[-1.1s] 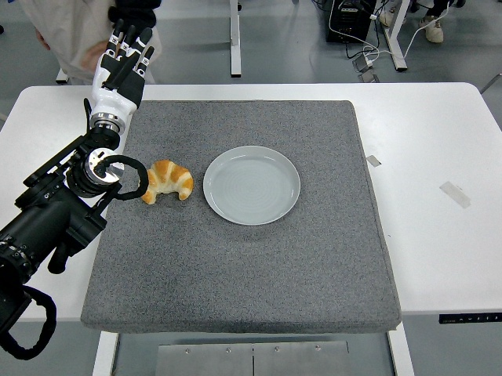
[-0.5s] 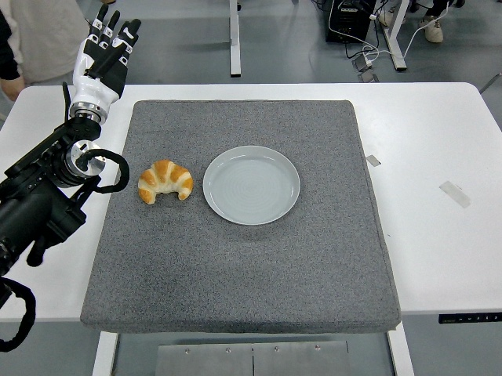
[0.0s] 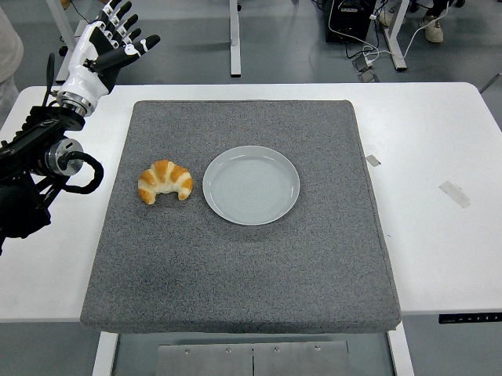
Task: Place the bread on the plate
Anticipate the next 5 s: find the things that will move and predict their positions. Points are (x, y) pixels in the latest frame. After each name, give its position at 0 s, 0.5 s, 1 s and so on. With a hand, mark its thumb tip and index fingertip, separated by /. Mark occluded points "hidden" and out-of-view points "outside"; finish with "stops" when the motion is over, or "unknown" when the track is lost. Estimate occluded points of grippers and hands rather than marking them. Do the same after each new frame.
croissant: (166, 179) (166, 179) (166, 179) (166, 179) (166, 179) (165, 180) (164, 181) (163, 181) (166, 174) (178, 125) (201, 82)
five-fingered robot hand: (158, 38)/(129, 3) (183, 118)/(184, 50) (159, 164)/(185, 106) (159, 186)/(195, 137) (167, 192)/(203, 153) (169, 193)/(198, 168) (174, 190)/(194, 176) (172, 190)/(191, 178) (177, 181)/(194, 172) (189, 132)/(207, 122) (213, 90)/(234, 79)

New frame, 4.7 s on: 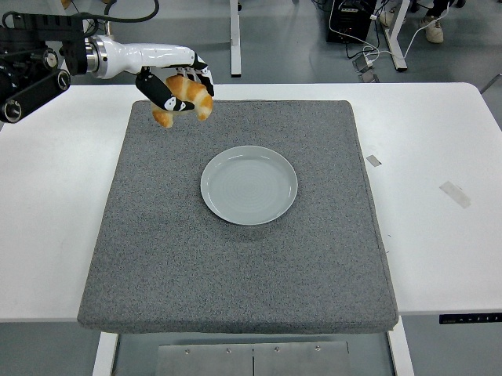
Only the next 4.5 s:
croissant: (182, 99) (214, 72) (270, 110) (258, 150) (247, 178) (242, 184) (242, 180) (243, 177) stops
five-fingered robot hand: (194, 106)/(213, 95) (227, 81)/(248, 70) (282, 120)/(304, 112) (269, 160)/(288, 152) (257, 187)/(275, 180) (252, 192)/(269, 185) (248, 194)/(278, 171) (254, 183)/(295, 134) (261, 135)/(276, 73) (216, 89)/(209, 64)

